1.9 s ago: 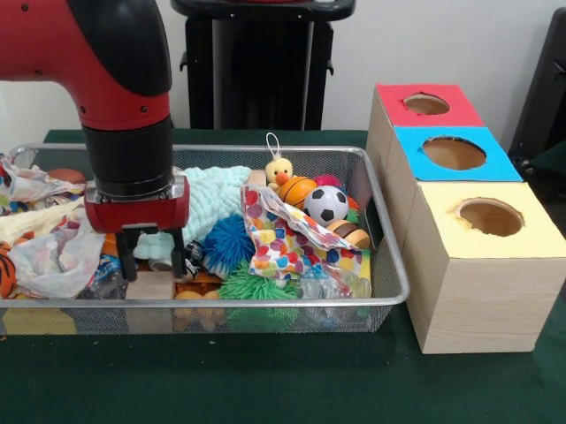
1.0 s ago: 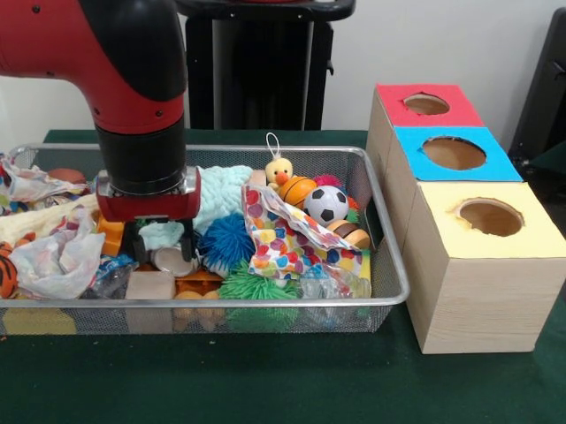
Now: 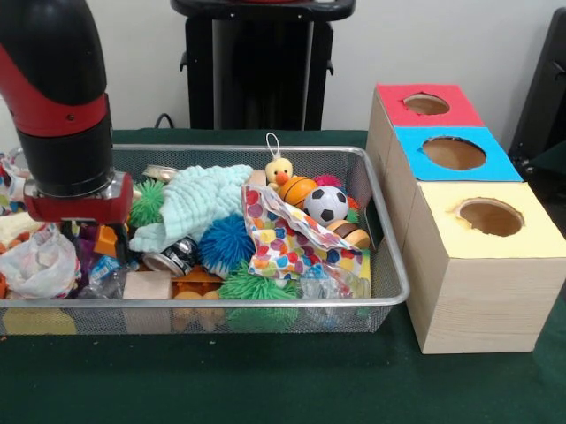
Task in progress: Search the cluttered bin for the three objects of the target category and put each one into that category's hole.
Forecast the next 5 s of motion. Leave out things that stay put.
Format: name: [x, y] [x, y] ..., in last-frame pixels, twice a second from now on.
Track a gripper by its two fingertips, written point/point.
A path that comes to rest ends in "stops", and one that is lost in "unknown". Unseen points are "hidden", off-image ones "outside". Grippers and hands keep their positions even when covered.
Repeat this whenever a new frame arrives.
crumpled white polka-dot plastic bag: [41, 262] [45, 263] [49, 264] [51, 264] [51, 264] [51, 264] [51, 264] [51, 264] [52, 262] [52, 262] [43, 252]
black and silver soda can: [171, 256] [171, 256] [172, 256] [172, 256] [172, 256] [172, 256] [172, 256] [172, 256] [186, 257] stops
gripper: [115, 266]/[79, 267] [119, 269]/[84, 270] [125, 270]/[90, 271] [130, 272]/[95, 273] [129, 272]/[94, 274] [129, 272]/[94, 274] [129, 273]/[94, 274] [129, 273]/[94, 274] [108, 273]/[108, 273] [108, 273]/[108, 273] [106, 269]/[106, 269]

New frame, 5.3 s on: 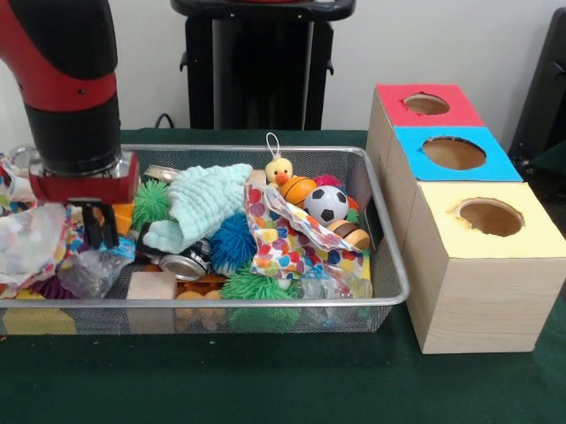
crushed clear plastic bottle with blue label: [97, 267] [86, 241] [86, 225] [114, 221] [137, 210] [155, 197] [170, 188] [182, 179] [203, 165] [234, 154] [264, 146]
crumpled white polka-dot plastic bag: [35, 245] [26, 240] [20, 242] [23, 241] [18, 237] [11, 232] stops
gripper: [98, 244]/[98, 244] [80, 215]/[80, 215] [85, 204]/[85, 204] [117, 204]/[117, 204] [138, 193]/[138, 193] [159, 178]/[159, 178] [175, 167]/[175, 167] [185, 153]/[185, 153] [213, 136]/[213, 136] [242, 124]/[242, 124] [269, 117]/[269, 117]

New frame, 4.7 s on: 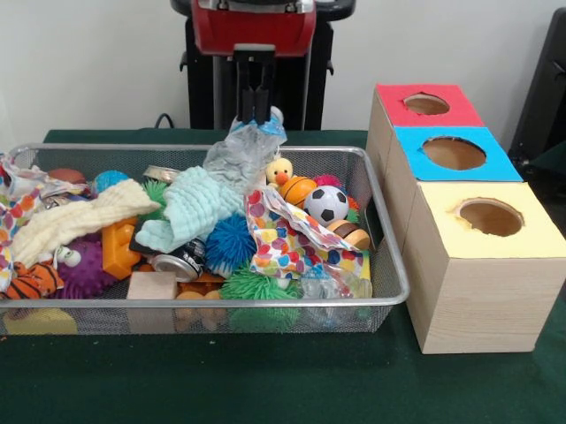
crushed clear plastic bottle with blue label: [246, 150] [277, 144] [310, 136] [341, 132] [371, 130] [381, 130] [397, 132] [410, 144] [418, 150] [421, 152] [437, 148]
gripper: [248, 122]/[248, 122] [280, 113]/[280, 113] [314, 104]/[314, 104] [348, 98]/[348, 98] [375, 95]/[375, 95] [385, 93]/[385, 93] [401, 96]/[401, 96] [415, 111]/[415, 111] [420, 115]/[420, 115] [424, 118]/[424, 118] [439, 115]/[439, 115]

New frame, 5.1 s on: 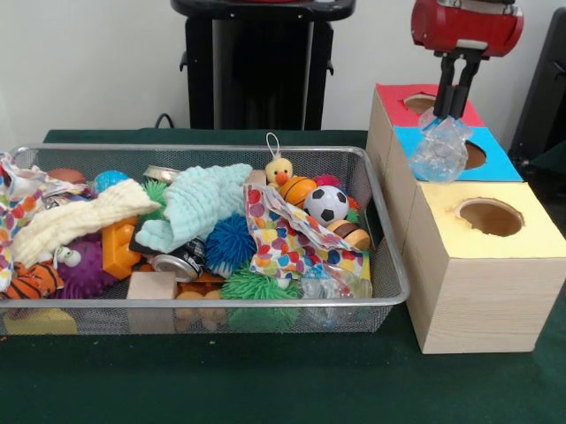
gripper: [445, 114]/[445, 114] [441, 110]/[441, 110] [435, 108]/[435, 108] [440, 112]/[440, 112] [445, 111]/[445, 111] [449, 110]/[449, 110] [439, 114]/[439, 114] [438, 114]/[438, 114] [443, 118]/[443, 118] [442, 119]/[442, 119] [441, 123]/[441, 123]

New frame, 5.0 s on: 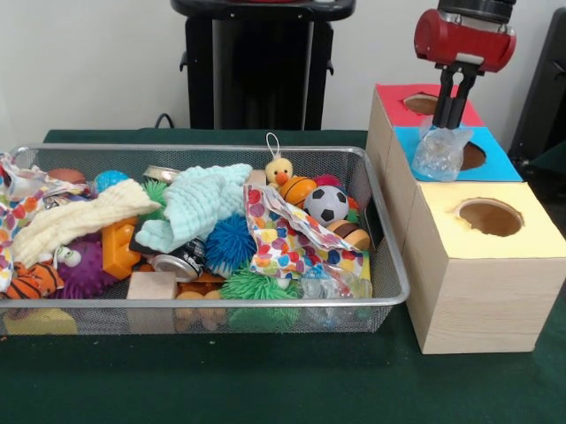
wooden sorting box with three holes: [463, 218] [463, 218] [463, 218] [463, 218] [463, 218] [463, 218] [463, 218] [459, 217] [449, 215] [452, 216] [457, 218]
gripper: [441, 123]/[441, 123] [443, 130]/[443, 130] [444, 133]/[444, 133] [437, 130]/[437, 130] [426, 131]/[426, 131] [428, 146]/[403, 142] [428, 146]/[402, 142] [406, 152]/[378, 147] [389, 162]/[358, 160] [395, 161]/[365, 160] [409, 162]/[380, 161]

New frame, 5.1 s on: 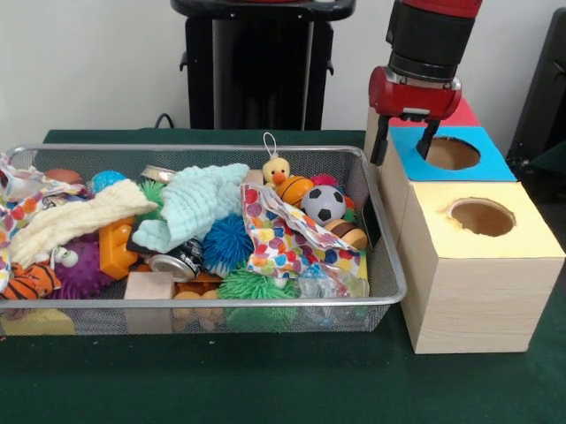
gripper: [408, 163]/[379, 162] [420, 154]/[392, 152] [422, 139]/[392, 134] [411, 114]/[378, 109] [352, 99]/[313, 92] [279, 118]/[236, 108] [263, 140]/[220, 132] [254, 157]/[211, 151] [241, 166]/[200, 160] [246, 183]/[206, 178] [242, 196]/[203, 192]

